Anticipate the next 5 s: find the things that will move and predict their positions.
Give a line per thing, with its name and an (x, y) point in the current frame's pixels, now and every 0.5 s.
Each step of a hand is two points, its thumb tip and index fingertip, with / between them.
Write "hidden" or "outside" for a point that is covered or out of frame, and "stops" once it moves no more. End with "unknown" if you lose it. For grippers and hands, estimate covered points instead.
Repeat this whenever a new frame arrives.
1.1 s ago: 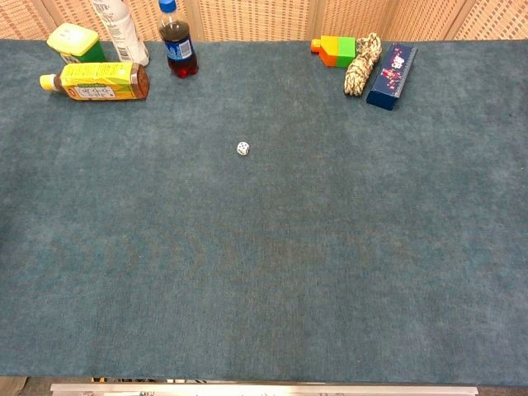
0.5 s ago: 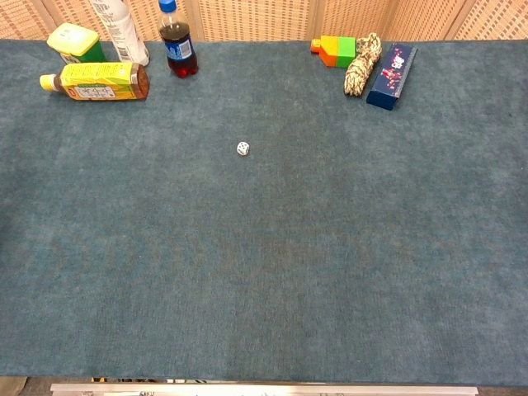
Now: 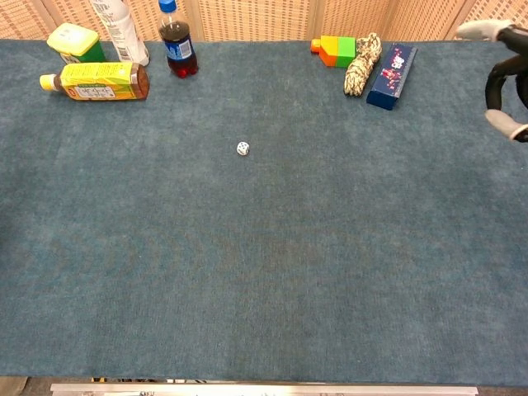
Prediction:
small white die: (243, 148) (243, 148) (243, 148) (243, 148) (243, 148) (243, 148) (243, 149) (248, 150) (258, 147) stops
five-fingered robot hand: (488, 114)/(459, 32) (394, 95)/(349, 54) (318, 99)/(277, 80) (283, 119)/(257, 115) (273, 122)/(251, 121) (260, 131)/(241, 130) (253, 142)/(235, 142) (259, 148)/(241, 149) (285, 141)/(264, 143) (278, 135)/(258, 134) (270, 140)/(251, 139)

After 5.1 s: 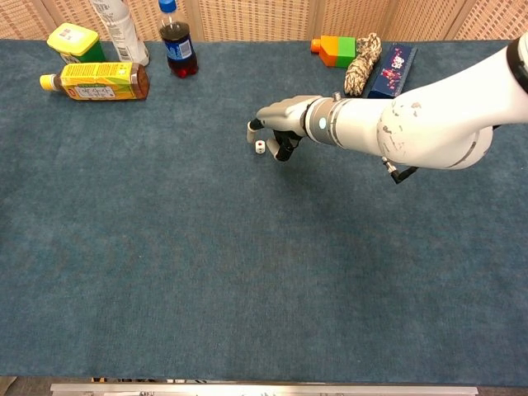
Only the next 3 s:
small white die: (260, 147) (260, 147) (260, 147) (253, 146) (246, 146) stops
five-fingered robot hand: (269, 142)/(250, 140) (298, 141)/(277, 141) (291, 147)/(272, 147) (278, 146)/(258, 146) (281, 134)/(260, 132) (369, 97)/(347, 73) (497, 103)/(492, 31)

